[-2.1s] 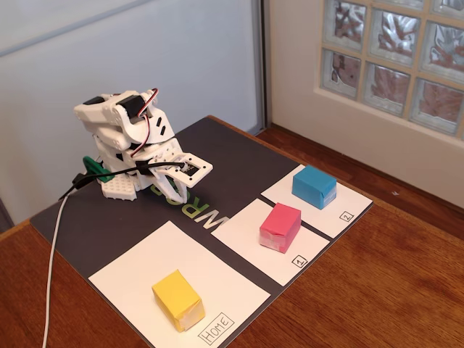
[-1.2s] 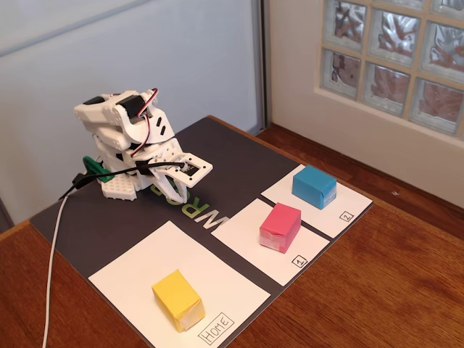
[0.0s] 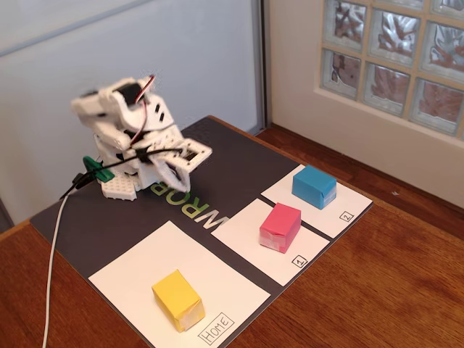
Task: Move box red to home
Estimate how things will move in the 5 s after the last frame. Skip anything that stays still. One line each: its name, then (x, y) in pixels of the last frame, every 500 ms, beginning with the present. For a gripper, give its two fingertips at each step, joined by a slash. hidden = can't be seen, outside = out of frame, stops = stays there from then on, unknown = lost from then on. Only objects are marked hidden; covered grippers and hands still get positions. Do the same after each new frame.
gripper: (186, 193)/(186, 193) (226, 168)/(226, 168) (261, 165)/(261, 165) (282, 174)/(282, 175) (283, 200)/(283, 200) (288, 207)/(285, 208) (286, 200)/(227, 216) (287, 196)/(225, 213) (303, 203)/(242, 223) (308, 211)/(264, 225) (296, 220)/(266, 226)

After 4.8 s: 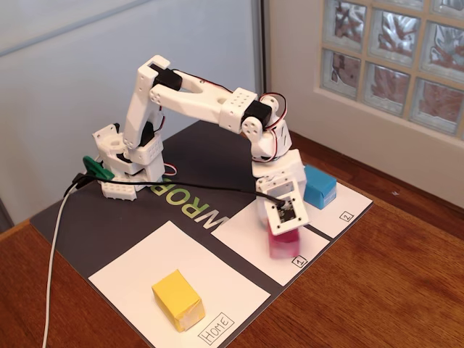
red box: (283, 235) (283, 237) (279, 239) (280, 240) (279, 238) (265, 220) (252, 201) (239, 184) (215, 183) (187, 194) (158, 213)
gripper: (298, 217)/(270, 223) (296, 220)/(266, 226) (292, 228)/(265, 232) (292, 231)/(270, 234) (293, 228)/(271, 232) (282, 185)/(259, 191) (261, 167)/(238, 176) (245, 168)/(226, 180) (222, 167)/(203, 178) (191, 179)/(172, 190) (161, 198)/(140, 208)

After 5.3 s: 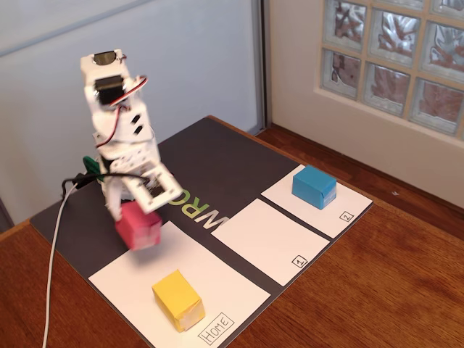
red box: (138, 225) (154, 238) (169, 251) (175, 254) (170, 256) (168, 258) stops
gripper: (148, 211)/(126, 220) (161, 224)/(139, 235) (178, 239)/(158, 250) (182, 239)/(162, 251) (175, 243)/(154, 253) (175, 246)/(154, 256) (174, 248)/(144, 262) (174, 245)/(139, 261) (174, 235)/(135, 250) (190, 212)/(157, 227) (212, 187)/(185, 205)

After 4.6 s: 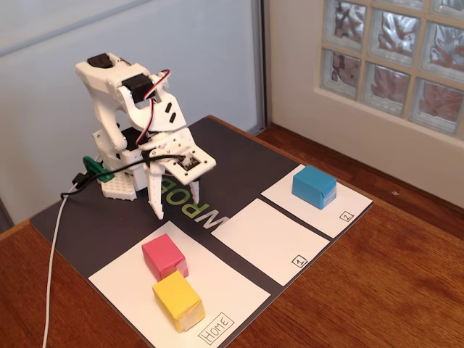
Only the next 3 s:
gripper: (196, 205)/(164, 221) (213, 185)/(188, 203) (211, 176)/(209, 178) (195, 173)/(195, 173) (179, 181)/(179, 181) (175, 189)/(175, 189) (171, 199)/(169, 201)

